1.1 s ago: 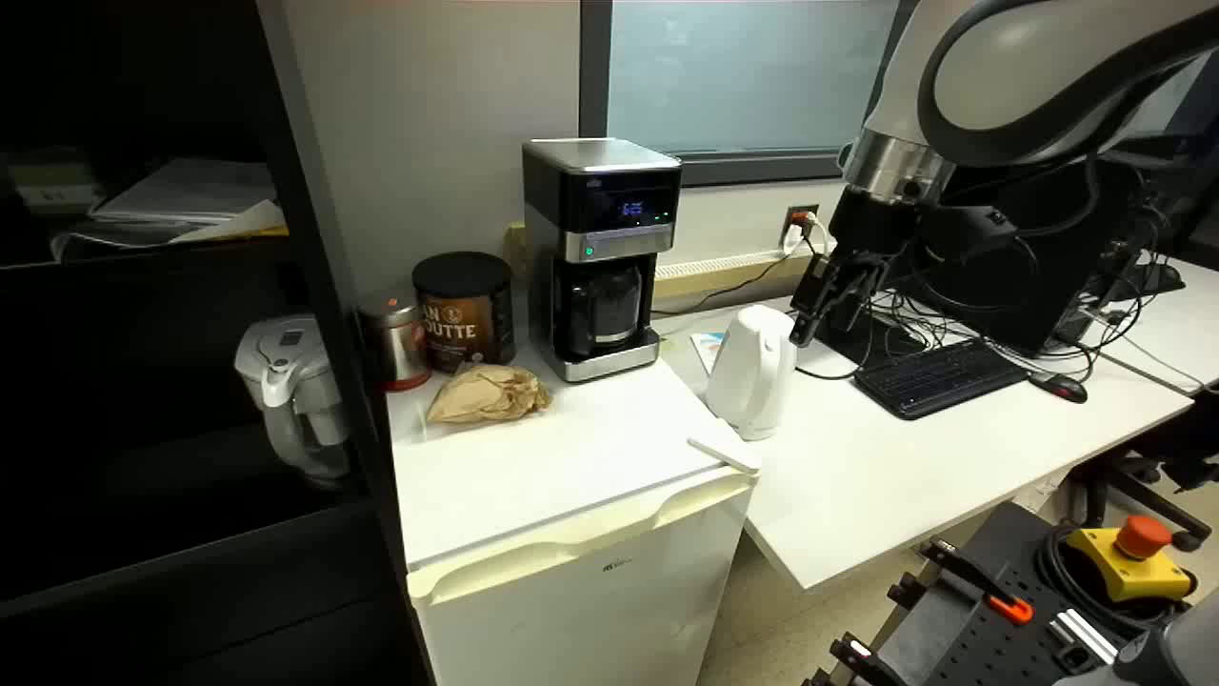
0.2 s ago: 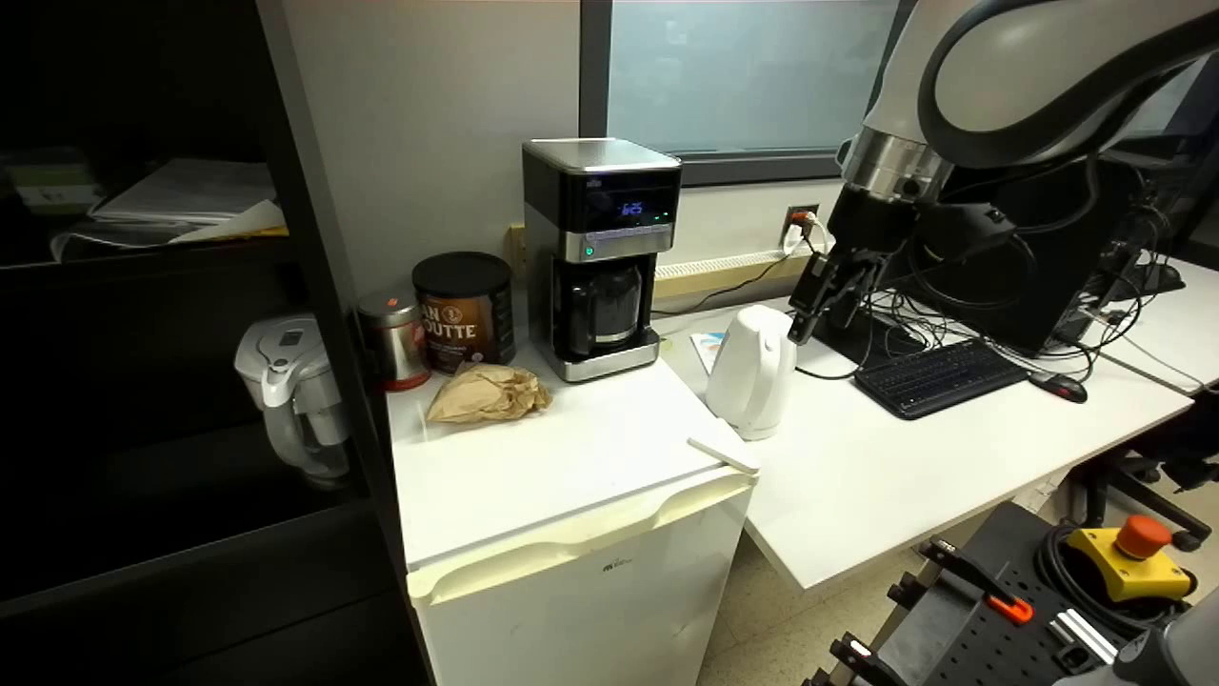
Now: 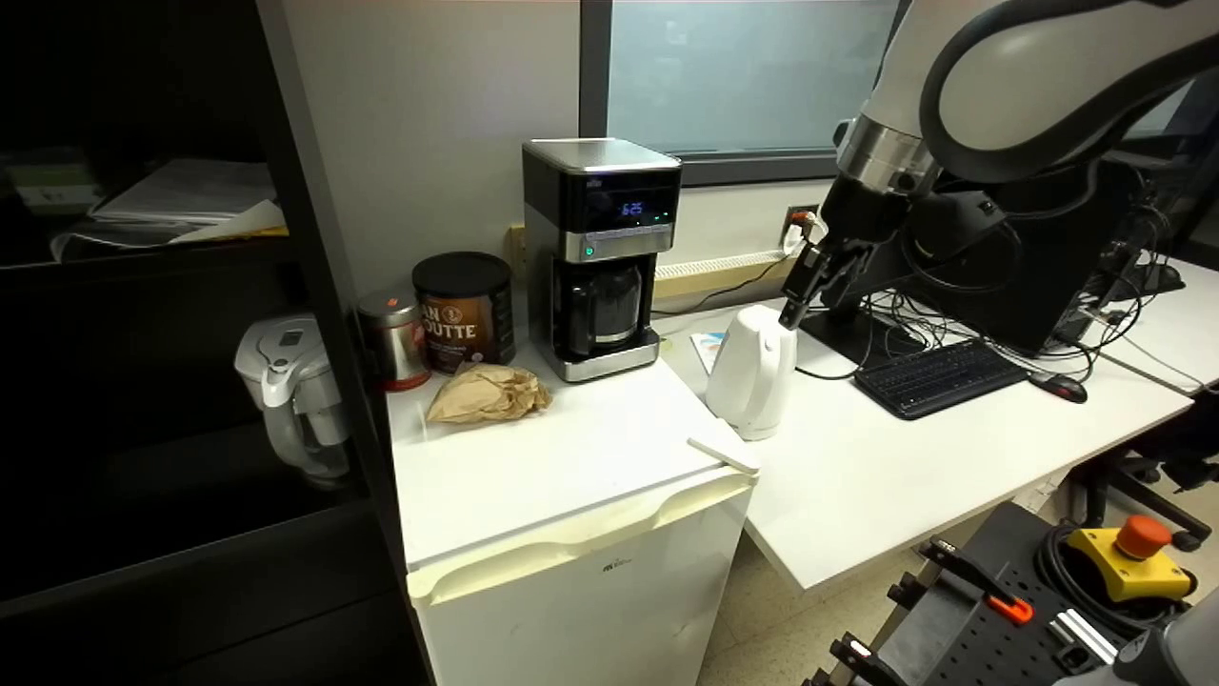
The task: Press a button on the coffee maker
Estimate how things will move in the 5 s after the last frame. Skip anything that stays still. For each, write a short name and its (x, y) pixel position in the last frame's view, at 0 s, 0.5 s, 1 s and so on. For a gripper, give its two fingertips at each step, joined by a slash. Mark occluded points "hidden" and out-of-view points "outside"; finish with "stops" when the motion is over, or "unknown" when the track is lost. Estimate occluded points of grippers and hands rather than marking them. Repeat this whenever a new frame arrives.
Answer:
gripper: (825, 303)/(787, 325) (799, 250)/(760, 283) (782, 234)/(764, 251) (761, 222)/(760, 223) (738, 211)/(737, 212) (717, 214)/(716, 215) (700, 227)/(699, 228) (683, 233)/(682, 234) (674, 224)/(673, 225) stops

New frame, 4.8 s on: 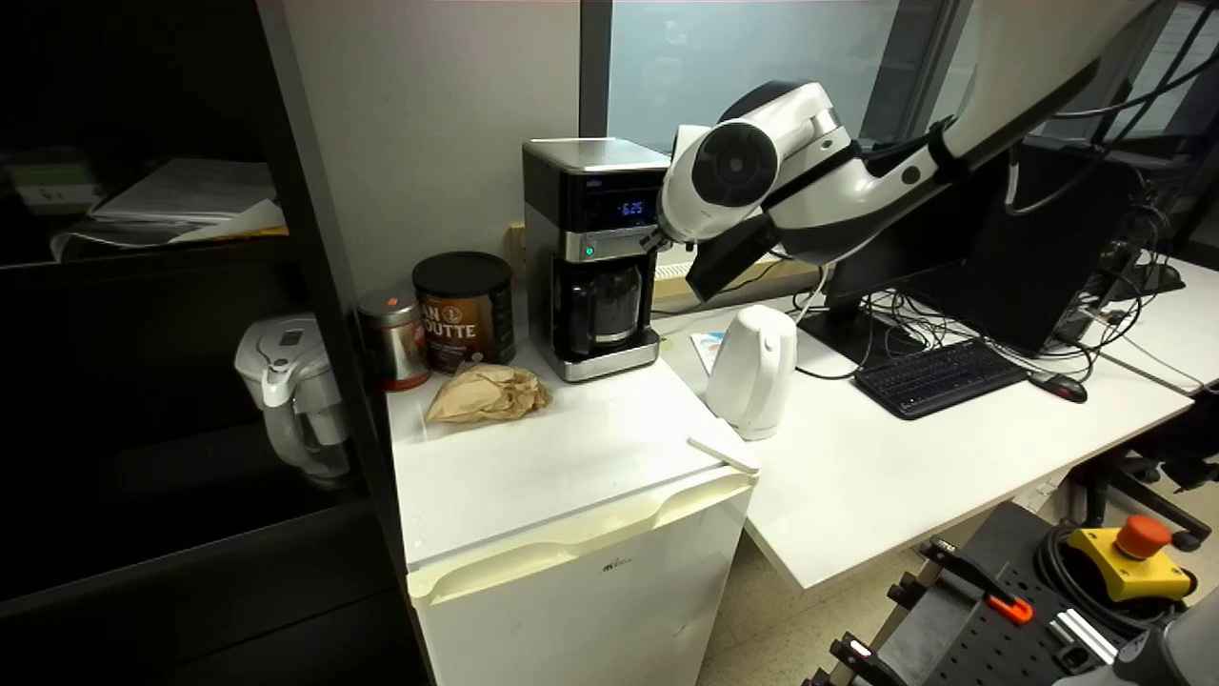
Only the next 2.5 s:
gripper: (667, 229)/(666, 230) (666, 229)/(665, 230) (666, 229)/(665, 229) (666, 227)/(665, 228) (679, 232)/(678, 233) (706, 246)/(705, 247)

